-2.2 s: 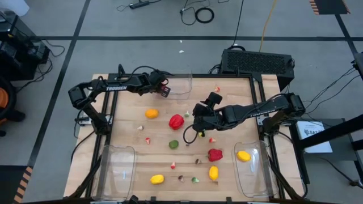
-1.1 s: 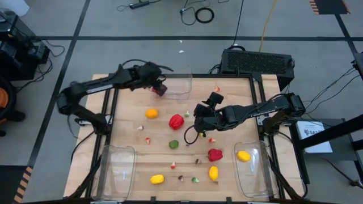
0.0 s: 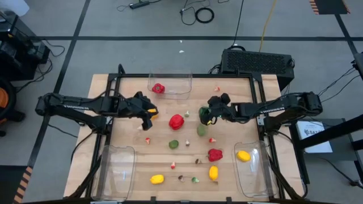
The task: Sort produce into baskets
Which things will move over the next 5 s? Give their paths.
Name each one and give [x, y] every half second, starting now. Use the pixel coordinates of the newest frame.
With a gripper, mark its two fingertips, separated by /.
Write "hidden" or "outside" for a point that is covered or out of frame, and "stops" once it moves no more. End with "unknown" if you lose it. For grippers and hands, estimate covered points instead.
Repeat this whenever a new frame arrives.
green bell pepper: [205, 113] [206, 113] [206, 113] [206, 113] [199, 99] [192, 84] [184, 76] [183, 80] hidden [178, 88] [178, 88]
robot's right gripper: [202, 108]/[208, 102] [202, 113]/[207, 106] [203, 112]/[206, 107] [204, 110]/[205, 109] [203, 106]/[203, 106] [191, 75]/[191, 75] [181, 70]/[182, 70] [180, 73]/[181, 72] [180, 74]/[181, 73] [180, 74]/[182, 72] [186, 96]/[188, 92]

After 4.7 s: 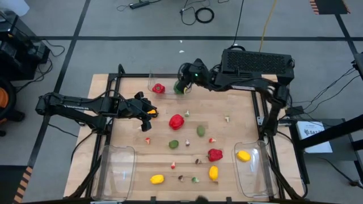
large red bell pepper: [176, 122] [176, 122] [176, 122] [176, 122] [176, 122] [176, 122] [177, 122] [177, 121] [173, 108] [166, 87] [168, 71]
robot's left gripper: [157, 108]/[158, 114] [161, 110]/[162, 115] [165, 116]/[167, 121] [166, 117]/[171, 124] [167, 115]/[176, 126] [168, 116]/[177, 127] [171, 117]/[180, 128] [173, 118]/[181, 127] [174, 117]/[181, 125] [163, 86]/[172, 96] [164, 64]/[174, 73]
robot's right gripper: [178, 74]/[181, 71] [190, 113]/[191, 108] [193, 125]/[194, 120] stops

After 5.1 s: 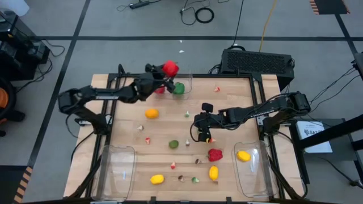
large red bell pepper: [170, 69] [178, 74] [180, 77] stops
robot's left gripper: [167, 65]/[176, 74] [175, 71]/[183, 79] [176, 74]/[184, 82] [177, 74]/[186, 84] [177, 92]/[182, 102] [169, 112]/[170, 120] [162, 116]/[162, 123] [160, 120]/[161, 127] stops
robot's right gripper: [194, 125]/[195, 120] [194, 125]/[195, 120] [194, 125]/[195, 120] [194, 125]/[195, 120] [199, 126]/[200, 121] [208, 149]/[208, 143] [209, 160]/[210, 150] [207, 161]/[207, 152] [207, 159]/[206, 150] [208, 159]/[207, 154] [208, 157]/[208, 155]

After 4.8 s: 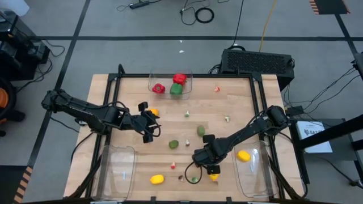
dark red bell pepper: hidden hidden hidden hidden hidden [165, 71] [166, 75] [167, 79] [167, 81] stops
robot's left gripper: [160, 118]/[161, 125] [160, 118]/[161, 125] [160, 118]/[161, 125] [158, 120]/[159, 127] [152, 129]/[153, 136] [152, 130]/[152, 138] [151, 130]/[152, 137] stops
robot's right gripper: [208, 158]/[208, 155] [208, 155]/[208, 155] [204, 151]/[204, 151] [188, 135]/[188, 135] [168, 88]/[168, 88] [162, 68]/[162, 67] [162, 70]/[163, 70] [164, 73]/[164, 73] [165, 78]/[167, 75] [194, 115]/[195, 110] [200, 125]/[202, 121]

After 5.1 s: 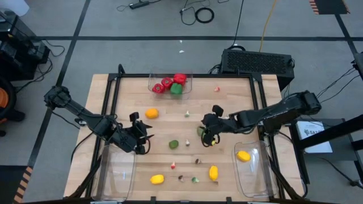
robot's left gripper: [153, 127]/[154, 135] [159, 130]/[161, 138] [154, 125]/[159, 135] [140, 121]/[145, 131] [136, 120]/[141, 127] [138, 122]/[142, 128] [136, 124]/[140, 131] stops

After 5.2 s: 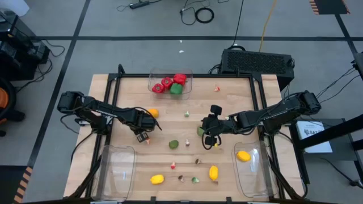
robot's left gripper: [137, 127]/[139, 129] [138, 129]/[139, 131] [130, 141]/[131, 143] [121, 153]/[122, 156] [121, 157]/[123, 162] [130, 141]/[132, 148] [144, 119]/[148, 126] [153, 128]/[155, 135] [160, 132]/[161, 140] stops
robot's right gripper: [200, 127]/[201, 122] [200, 127]/[201, 122] [200, 127]/[201, 122] [200, 128]/[202, 123] [200, 128]/[201, 123] [198, 128]/[199, 122] [199, 136]/[200, 130] [195, 131]/[204, 122] [198, 134]/[206, 126] [199, 134]/[203, 129] [203, 139]/[206, 133]

